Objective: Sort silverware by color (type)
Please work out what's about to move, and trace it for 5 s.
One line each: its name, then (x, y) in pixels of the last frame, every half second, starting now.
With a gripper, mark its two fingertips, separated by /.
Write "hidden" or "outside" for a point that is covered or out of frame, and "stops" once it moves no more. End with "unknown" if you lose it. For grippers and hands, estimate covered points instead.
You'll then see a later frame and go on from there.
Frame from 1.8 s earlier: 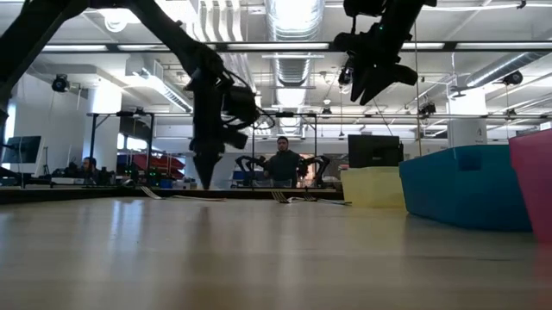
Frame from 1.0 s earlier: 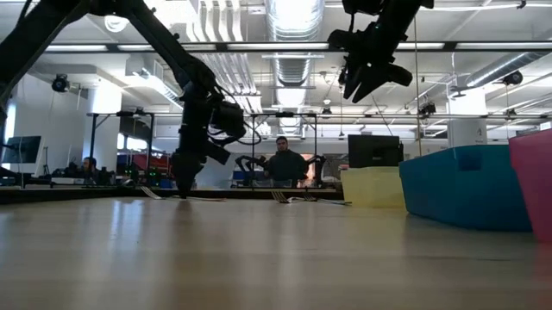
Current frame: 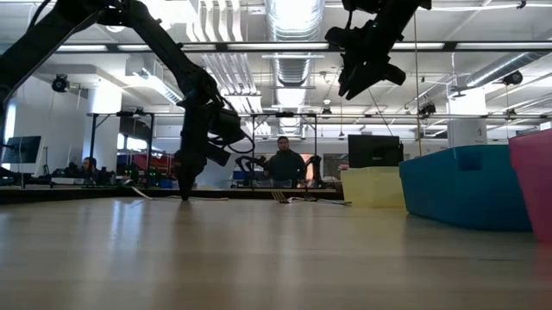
metal fork with yellowish handle: (179, 196) (224, 181) (291, 138) (302, 133) (312, 127) (317, 118) (322, 110) (322, 110) (343, 127) (365, 143) (382, 161)
robot's left gripper: (184, 203)/(184, 203) (220, 183)/(220, 183) (290, 135)/(290, 135) (312, 124)/(312, 124) (315, 124)/(315, 124) (324, 102)/(324, 102) (323, 105)/(323, 105) (324, 105)/(324, 105) (318, 109)/(318, 109) (305, 120)/(305, 120) (300, 122)/(300, 122)
robot's right gripper: (341, 95)/(346, 98) (341, 95)/(346, 98) (331, 85)/(336, 87) (327, 97)/(339, 103) (324, 95)/(335, 102) (324, 95)/(335, 101) (327, 96)/(334, 100) (328, 97)/(329, 97) (345, 108)/(345, 108) (377, 115)/(377, 115) (383, 167)/(383, 167)

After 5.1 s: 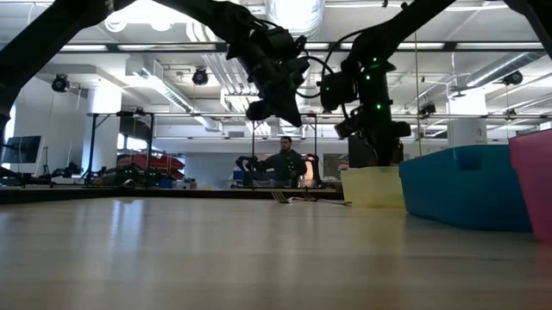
metal fork with dark handle: (326, 200) (326, 200) (326, 200) (326, 200) (326, 200) (326, 200) (326, 200) (326, 200) (326, 200) (324, 197) (316, 186)
robot's left gripper: (299, 123)/(299, 123) (259, 141)/(259, 141) (221, 145)/(221, 145) (187, 153)/(187, 153) (183, 141)/(183, 141) (181, 141)/(181, 141) (171, 142)/(171, 142) (164, 143)/(164, 143) stops
robot's right gripper: (384, 172)/(384, 172) (378, 169)/(378, 169) (377, 166)/(379, 166) (340, 160)/(347, 162) (310, 147)/(320, 152) (308, 160)/(318, 163) (304, 177)/(315, 178) (313, 198)/(323, 196) (319, 192)/(328, 191) (320, 199)/(329, 199) (322, 205)/(324, 205)

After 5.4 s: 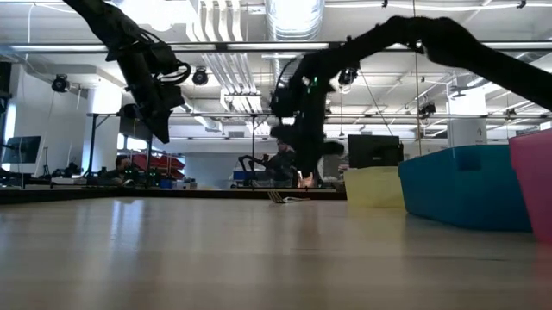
metal fork with dark handle: (309, 177) (359, 96) (457, 40) (513, 12) hidden hidden hidden hidden hidden hidden hidden
robot's left gripper: (166, 142)/(166, 142) (166, 143)/(166, 143) (171, 153)/(171, 153) (174, 172)/(174, 172) (196, 146)/(196, 146) (193, 126)/(193, 126) (180, 120)/(180, 120) (175, 117)/(175, 117) stops
robot's right gripper: (310, 181)/(311, 181) (328, 88)/(328, 88) (446, 49)/(446, 49) outside outside outside (450, 75)/(441, 87) (318, 124)/(322, 127) (290, 143)/(286, 141) (289, 176)/(286, 175) (295, 193)/(292, 192)

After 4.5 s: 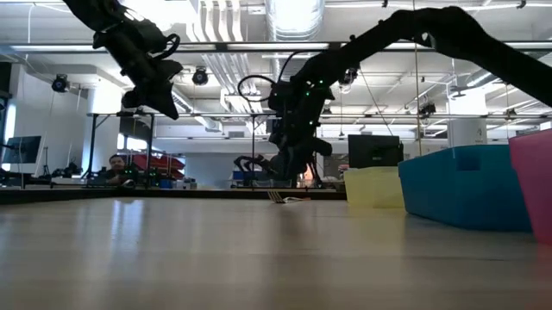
metal fork with reddish handle: (287, 199) (288, 199) (289, 199) (283, 183) (305, 148) (362, 123) (386, 152) (402, 168) hidden hidden hidden
robot's left gripper: (176, 117)/(176, 117) (176, 118)/(176, 118) (176, 118)/(176, 118) (176, 118)/(176, 118) (176, 118)/(176, 118) (179, 116)/(179, 116) (187, 108)/(187, 108) (190, 105)/(190, 105) (190, 105)/(190, 105) (190, 105)/(190, 105) (191, 117)/(191, 117)
robot's right gripper: (289, 176)/(286, 175) (295, 193)/(292, 192) (295, 199)/(292, 198) (286, 193)/(286, 192) (310, 149)/(310, 149) (356, 123)/(356, 123) (387, 151)/(387, 151) (404, 169)/(404, 170) (413, 156)/(413, 158) (397, 107)/(397, 111) (388, 102)/(390, 105)

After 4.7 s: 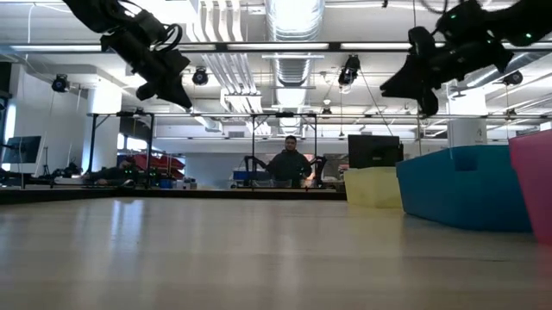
robot's left gripper: (190, 105)/(190, 105) (192, 126)/(192, 126) (197, 123)/(197, 123) (199, 121)/(199, 121) (199, 120)/(199, 120) (203, 115)/(203, 115) (202, 116)/(202, 116) (202, 116)/(202, 116) (214, 102)/(214, 102) (190, 129)/(190, 129) (174, 119)/(174, 119)
robot's right gripper: (380, 89)/(381, 94) (392, 112)/(395, 116) (394, 120)/(396, 124) (403, 129)/(406, 132) (399, 127)/(401, 130) (407, 136)/(409, 139) (419, 119)/(420, 122) (421, 102)/(423, 106) (420, 107)/(422, 111) stops

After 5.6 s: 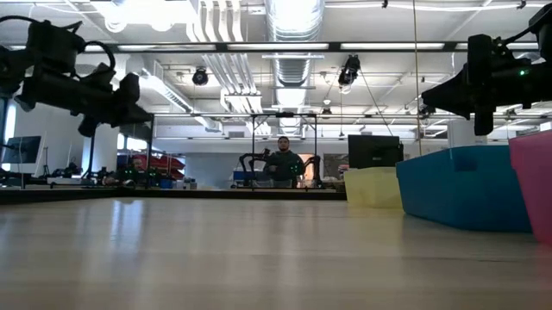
robot's left gripper: (150, 118)/(150, 118) (150, 102)/(150, 102) (144, 76)/(144, 76) (146, 110)/(146, 110) (145, 62)/(145, 62) (142, 55)/(142, 55) (143, 105)/(143, 105) (139, 80)/(139, 80) (133, 70)/(133, 70) stops

